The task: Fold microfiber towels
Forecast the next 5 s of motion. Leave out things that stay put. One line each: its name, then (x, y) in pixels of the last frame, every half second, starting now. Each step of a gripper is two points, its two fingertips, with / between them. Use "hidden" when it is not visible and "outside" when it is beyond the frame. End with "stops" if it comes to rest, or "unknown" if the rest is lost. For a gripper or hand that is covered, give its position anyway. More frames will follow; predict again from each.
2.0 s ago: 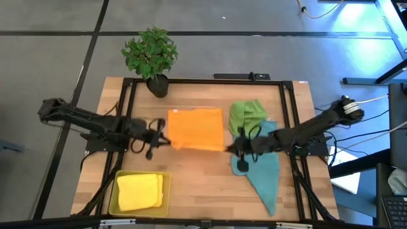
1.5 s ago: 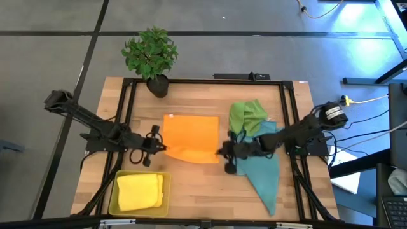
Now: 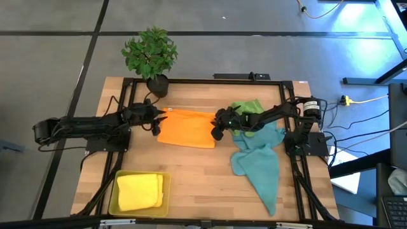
robot's left gripper: (166, 113)/(168, 117) (164, 115)/(166, 119) (166, 111)/(168, 115) (173, 110)/(175, 115) (168, 109)/(170, 114) (168, 111)/(168, 111) (167, 114)/(168, 114) (163, 112)/(164, 114) (169, 119)/(170, 123) (164, 136)/(165, 140) (168, 146)/(168, 150)
robot's right gripper: (211, 123)/(213, 120) (210, 117)/(214, 112) (209, 116)/(212, 111) (208, 116)/(211, 111) (207, 118)/(211, 113) (208, 118)/(211, 113) (208, 118)/(211, 113) (206, 124)/(208, 119) (203, 141)/(203, 135) (203, 141)/(204, 136) (204, 141)/(204, 140)

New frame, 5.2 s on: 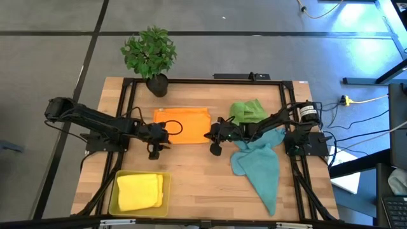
orange microfiber towel: (181, 125) (182, 128) (187, 140) (188, 141) (189, 142) (190, 144) (190, 144) (190, 144) (190, 143) (189, 143) (187, 141)
robot's left gripper: (172, 144)/(171, 148) (171, 137)/(171, 141) (169, 128)/(169, 132) (169, 126)/(170, 131) (172, 123)/(172, 128) (175, 123)/(175, 127) (175, 124)/(175, 129) (174, 125)/(174, 130) (174, 125)/(174, 127) (174, 125)/(174, 125) (170, 122)/(170, 122)
robot's right gripper: (204, 136)/(204, 136) (203, 145)/(203, 144) (208, 159)/(208, 159) (208, 154)/(208, 153) (209, 139)/(210, 135) (214, 140)/(215, 136) (219, 139)/(221, 136) (217, 140)/(218, 136) (218, 137)/(218, 137) (217, 138)/(218, 138) (215, 134)/(215, 134)

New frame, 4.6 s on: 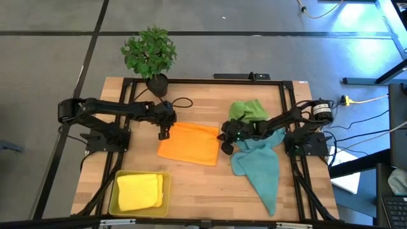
orange microfiber towel: (189, 143) (187, 140) (186, 138) (186, 137) stops
robot's left gripper: (173, 125)/(173, 125) (168, 122)/(168, 122) (166, 118)/(166, 118) (168, 118)/(168, 119) (167, 113)/(169, 117) (175, 123)/(176, 127) (184, 134)/(184, 138) (180, 136)/(180, 140) (178, 139)/(178, 139) (169, 138)/(169, 138) (163, 131)/(163, 131)
robot's right gripper: (217, 139)/(217, 138) (215, 132)/(216, 131) (214, 127)/(214, 127) (215, 126)/(215, 126) (211, 124)/(212, 121) (209, 125)/(211, 122) (205, 127)/(206, 124) (207, 130)/(208, 126) (211, 129)/(211, 129) (210, 124)/(210, 124) (213, 127)/(213, 127)

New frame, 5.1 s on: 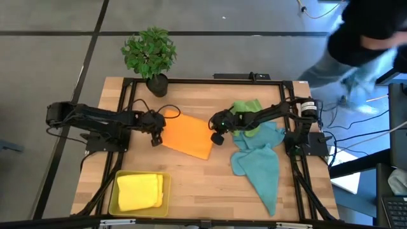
orange microfiber towel: (186, 134) (187, 142) (190, 144) (190, 144) (190, 144) (190, 144) (190, 144) (190, 144) (191, 143) (193, 140) (199, 134)
robot's left gripper: (163, 130)/(163, 130) (170, 119)/(170, 119) (171, 133)/(171, 133) (166, 141)/(166, 141) (162, 130)/(162, 130) (163, 128)/(163, 128) (166, 134)/(166, 134) (163, 133)/(163, 133) (163, 131)/(163, 131) (165, 121)/(165, 121) (173, 126)/(173, 126)
robot's right gripper: (213, 130)/(213, 130) (212, 147)/(212, 147) (206, 135)/(206, 135) (196, 129)/(196, 129) (200, 127)/(200, 127) (200, 125)/(200, 125) (193, 124)/(193, 124) (195, 129)/(195, 129) (197, 130)/(197, 129) (202, 128)/(202, 127) (206, 124)/(206, 124)

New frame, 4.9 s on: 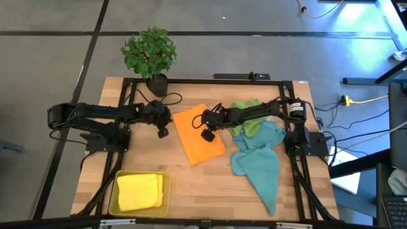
yellow bin with folded yellow towels: (140, 193) (140, 193) (141, 192) (146, 186) (143, 190) stops
robot's left gripper: (172, 122)/(172, 122) (184, 147)/(184, 147) (191, 160)/(189, 164) (194, 158)/(191, 163) (189, 163)/(186, 169) (198, 149)/(196, 155) (199, 145)/(198, 151) (196, 156)/(194, 162) (195, 159)/(192, 164) (196, 163)/(192, 170) (191, 161)/(186, 169)
robot's right gripper: (208, 124)/(208, 124) (202, 133)/(202, 133) (206, 138)/(206, 138) (211, 136)/(211, 136) stops

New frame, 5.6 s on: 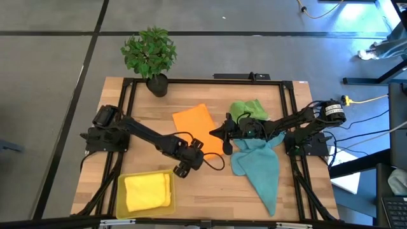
orange microfiber towel: (199, 134) (199, 134) (199, 134) (199, 134) (199, 134) (199, 134) (199, 134) (199, 134) (199, 136) (200, 141) (201, 144)
robot's left gripper: (198, 158)/(193, 165) (196, 161)/(190, 168) (195, 160)/(189, 166) (199, 157)/(194, 165) (196, 159)/(192, 167) (193, 160)/(189, 168) (195, 158)/(191, 166) (195, 160)/(191, 166) (197, 164)/(197, 164) (200, 167)/(200, 167) (202, 170)/(202, 170)
robot's right gripper: (209, 134)/(209, 133) (209, 134)/(209, 133) (209, 134)/(209, 133) (209, 134)/(209, 133) (209, 134)/(209, 133) (209, 134)/(209, 133) (209, 134)/(209, 133) (209, 134)/(210, 133) (212, 146)/(211, 143) (217, 155)/(213, 145) (218, 159)/(214, 149)

